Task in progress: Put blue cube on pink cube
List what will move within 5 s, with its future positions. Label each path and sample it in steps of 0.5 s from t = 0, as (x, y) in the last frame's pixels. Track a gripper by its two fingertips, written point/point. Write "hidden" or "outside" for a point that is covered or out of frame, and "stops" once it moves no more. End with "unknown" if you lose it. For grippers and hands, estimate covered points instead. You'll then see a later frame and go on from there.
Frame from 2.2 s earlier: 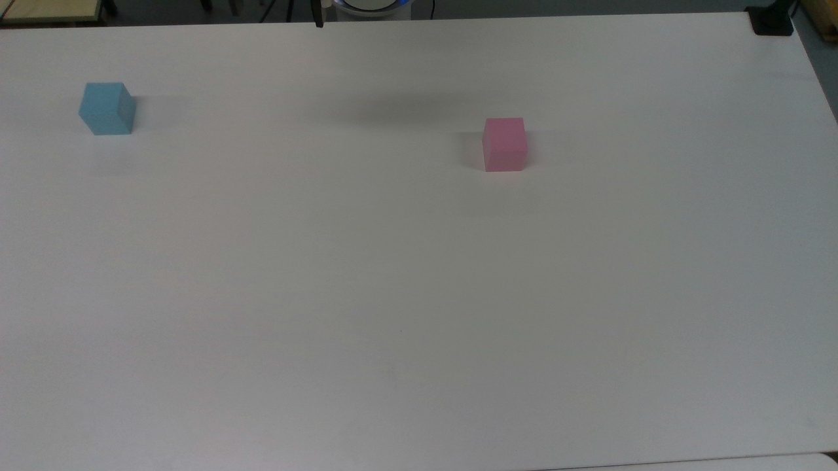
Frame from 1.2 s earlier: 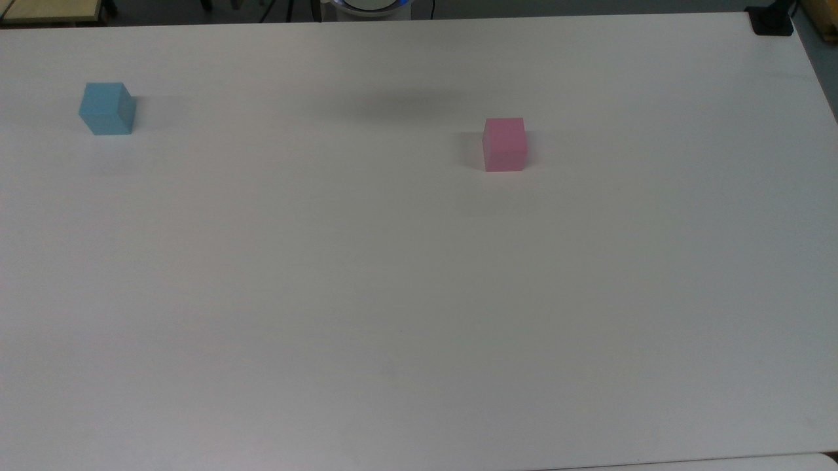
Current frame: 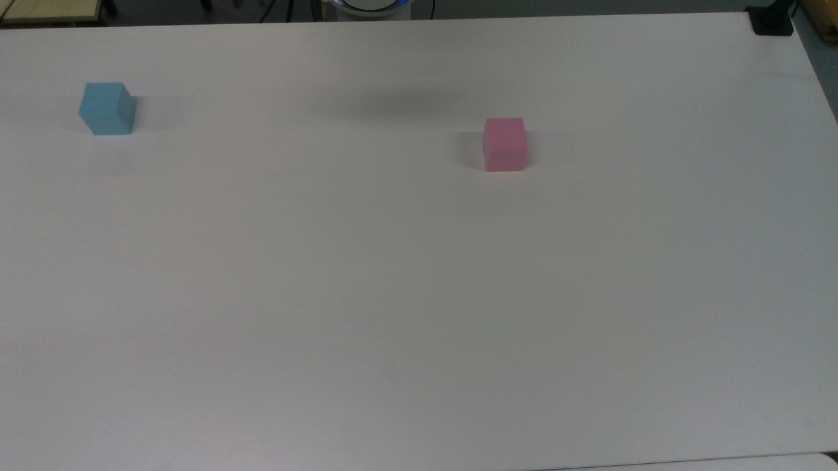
gripper: (243, 2)/(317, 13) (244, 2)/(319, 13) (244, 3)/(319, 14) (244, 5)/(320, 14) (243, 6)/(319, 13) outside (53, 34)/(114, 45) (43, 53)/(102, 64) (56, 72)/(113, 82) (69, 87)/(125, 96) (81, 98)/(134, 105)

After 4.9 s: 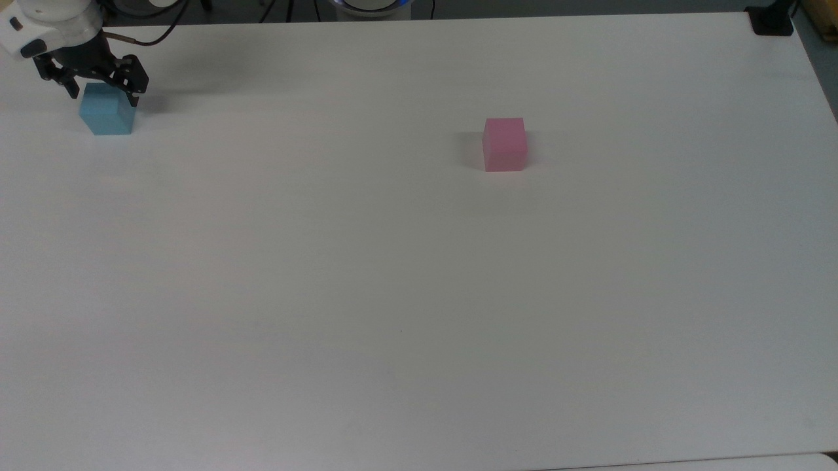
blue cube: (107, 109) (109, 109) (111, 96) (137, 62) (231, 49) (371, 53) (459, 62) (485, 81) (499, 92) (507, 109) (514, 118)
gripper: (78, 96)/(133, 104) (92, 102)/(125, 107) (94, 94)/(126, 98) (115, 50)/(150, 51) (207, 35)/(245, 37) (348, 42)/(389, 40) (442, 56)/(481, 52) (465, 73)/(502, 71) (482, 85)/(516, 83) (490, 111)/(522, 111) (499, 112)/(531, 112)

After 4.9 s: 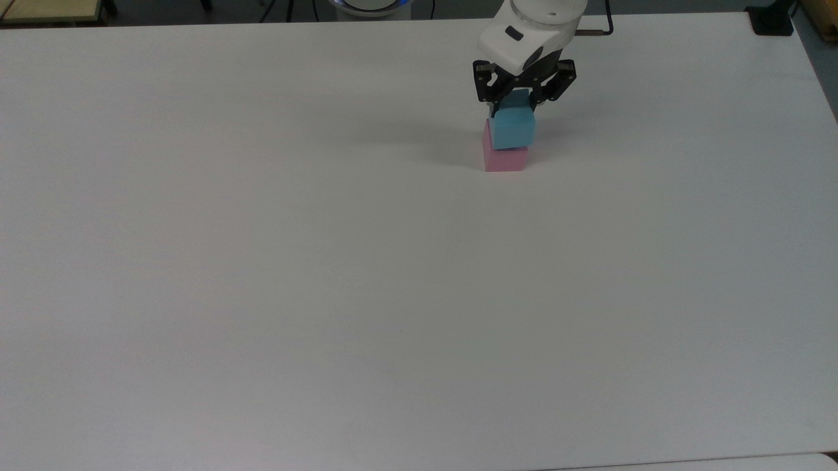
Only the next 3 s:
gripper: (497, 113)/(528, 113) (504, 110)/(535, 110) (500, 112)/(532, 112) (484, 106)/(539, 108) (410, 68)/(472, 83) (246, 11)/(322, 26) (223, 17)/(300, 21)

